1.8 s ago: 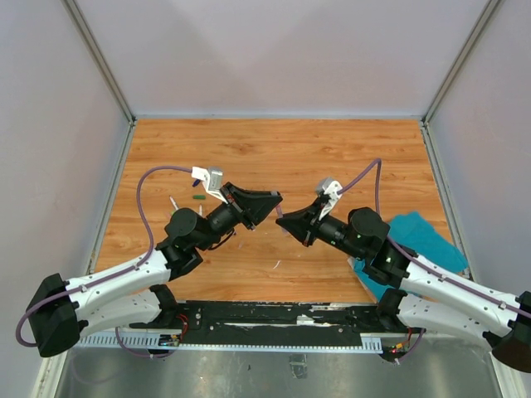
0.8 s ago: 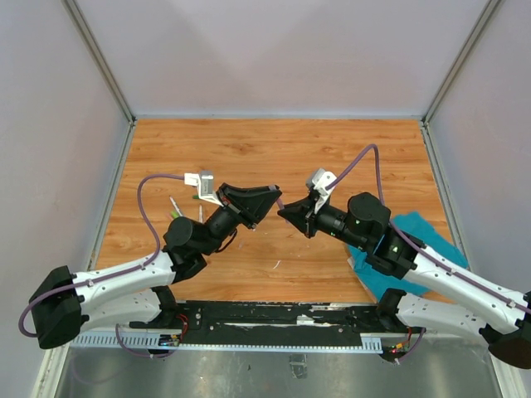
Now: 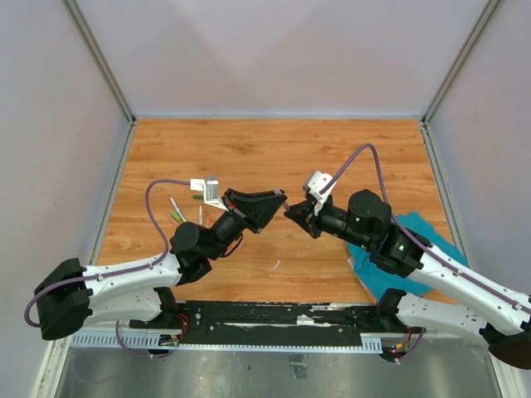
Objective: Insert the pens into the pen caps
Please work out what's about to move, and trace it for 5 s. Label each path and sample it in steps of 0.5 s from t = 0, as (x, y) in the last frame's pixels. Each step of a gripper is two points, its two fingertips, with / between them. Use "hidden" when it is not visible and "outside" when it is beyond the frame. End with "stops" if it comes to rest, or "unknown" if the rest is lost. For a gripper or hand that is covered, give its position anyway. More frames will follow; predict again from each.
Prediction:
purple pen with pink tip: (286, 206) (291, 207) (294, 212) (295, 213) (300, 209) (315, 207) (311, 208) (306, 208) (303, 209) (303, 210) (298, 208)
robot's left gripper: (288, 200)/(289, 201) (293, 203)/(294, 204) (297, 203)/(298, 204) (301, 205)/(302, 206) (299, 205)/(307, 213) (291, 222)/(299, 234) (294, 225)/(301, 237) (303, 228)/(306, 234) (304, 228)/(305, 230) (304, 228)/(304, 229) (299, 225)/(299, 226)
robot's right gripper: (286, 206)/(288, 204) (292, 208)/(293, 206) (294, 213)/(295, 211) (294, 218)/(295, 217) (293, 214)/(294, 213) (309, 211)/(310, 210) (301, 211)/(302, 209) (297, 215)/(298, 213) (294, 219)/(295, 218) (294, 221)/(296, 218) (304, 223)/(314, 212)

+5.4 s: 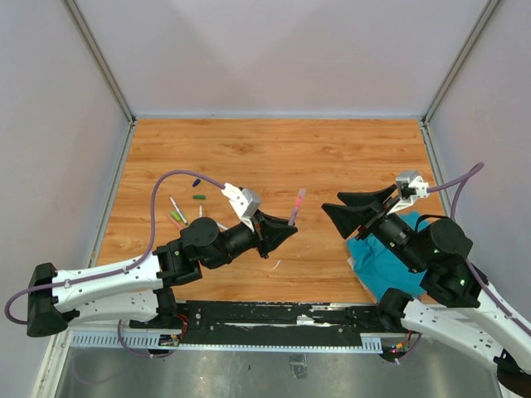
purple pen with pink tip: (296, 209) (295, 216) (296, 217) (297, 219) (296, 225) (294, 238) (283, 256) (293, 252) (292, 227) (278, 222) (285, 217)
robot's left gripper: (296, 226)/(297, 227) (296, 228)/(297, 229) (297, 228)/(297, 229) (297, 231)/(297, 232) (296, 235)/(297, 237) (294, 248)/(294, 249) (280, 266)/(280, 267) (291, 259)/(292, 261) (295, 243)/(295, 244) (284, 235)/(284, 237) (290, 253)/(291, 255)
robot's right gripper: (323, 202)/(336, 192) (297, 191)/(310, 182) (296, 191)/(300, 188) (297, 196)/(299, 196) (295, 205)/(296, 204) (291, 222)/(293, 221) (283, 242)/(284, 242) (294, 237)/(295, 236) (290, 241)/(294, 236) (304, 249)/(317, 232) (310, 246)/(331, 226)

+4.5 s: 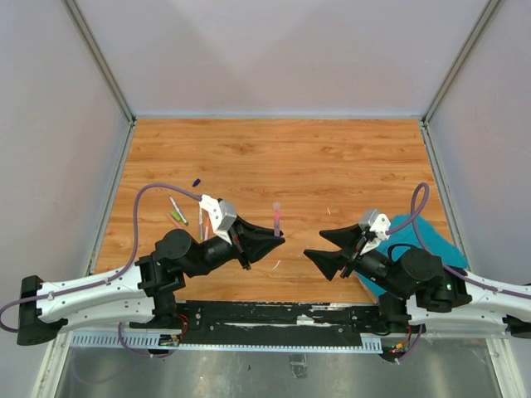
purple pen with pink tip: (277, 221) (286, 217) (291, 210) (273, 195) (261, 202) (254, 206) stops
robot's left gripper: (284, 236)/(285, 238) (291, 253)/(291, 255) (295, 226)/(297, 227) (271, 213)/(272, 213) (254, 218)/(255, 218) (252, 217)/(257, 218) (249, 215)/(253, 215) (247, 204)/(256, 204) (226, 201)/(237, 200) (208, 223)/(219, 222) (205, 230)/(213, 229)
robot's right gripper: (305, 249)/(318, 232) (311, 246)/(332, 226) (341, 210)/(366, 209) (342, 226)/(364, 227) (341, 232)/(363, 235) (340, 235)/(362, 237) (341, 236)/(362, 238) (339, 237)/(360, 239) (334, 241)/(355, 244) stops

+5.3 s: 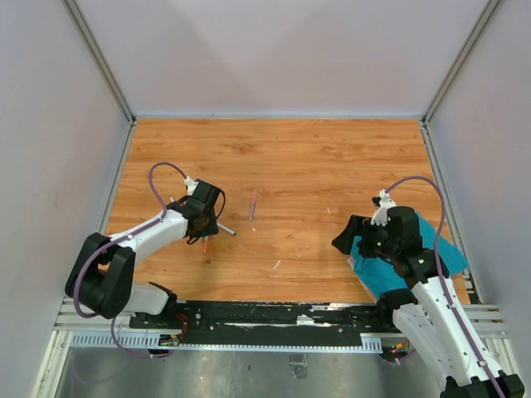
orange pen: (207, 235) (207, 235) (207, 235) (208, 229) (212, 215) (227, 207) (255, 207) (266, 207) stops
robot's left gripper: (204, 232)/(212, 231) (204, 234)/(212, 232) (205, 233)/(210, 232) (206, 230)/(207, 230) (207, 210)/(208, 210) (232, 205)/(234, 205) (259, 206)/(260, 207) (266, 206)/(267, 206) stops
robot's right gripper: (334, 242)/(357, 243) (333, 242)/(356, 244) (333, 242)/(355, 243) (333, 242)/(355, 243) (331, 240)/(353, 241) (326, 225)/(348, 221) (297, 236)/(315, 224) (282, 226)/(296, 214) (270, 225)/(279, 217) (266, 221)/(271, 217) (264, 218)/(265, 217)

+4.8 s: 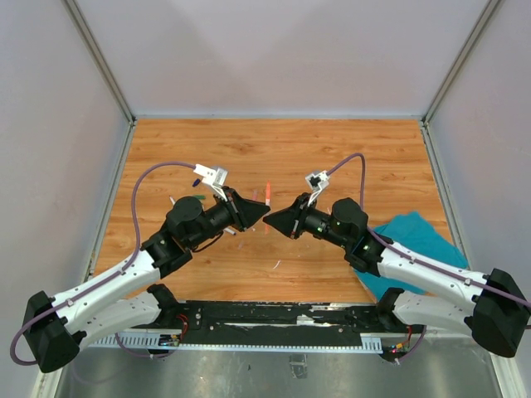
orange pen: (267, 208) (266, 208) (261, 208) (240, 206) (211, 202) (198, 197) (189, 197) (181, 197) (174, 197) stops
robot's left gripper: (269, 207)/(269, 207) (266, 207)/(271, 209) (267, 207)/(269, 208) (244, 202)/(245, 202) (215, 204)/(217, 204) (200, 197)/(202, 197) (187, 198)/(189, 198) (176, 198)/(178, 197) stops
robot's right gripper: (264, 218)/(265, 217) (263, 217)/(264, 217) (262, 218)/(263, 217) (271, 222)/(284, 216) (276, 240)/(286, 221) (268, 256)/(265, 234) (254, 253)/(246, 236) (243, 251)/(237, 241) (241, 251)/(235, 243) (241, 252)/(236, 244) (245, 250)/(241, 244)

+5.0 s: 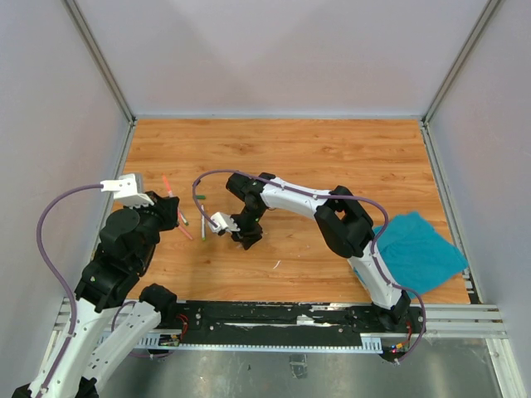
small translucent pen cap: (241, 245) (241, 245) hidden hidden hidden hidden hidden hidden (300, 255) (302, 255) hidden
robot's right gripper: (245, 250)/(241, 244) (244, 249)/(240, 243) (241, 249)/(238, 243) (242, 245)/(242, 244) (265, 241)/(265, 239) (284, 228)/(286, 227) (303, 239)/(304, 238) (304, 248)/(305, 247) stops

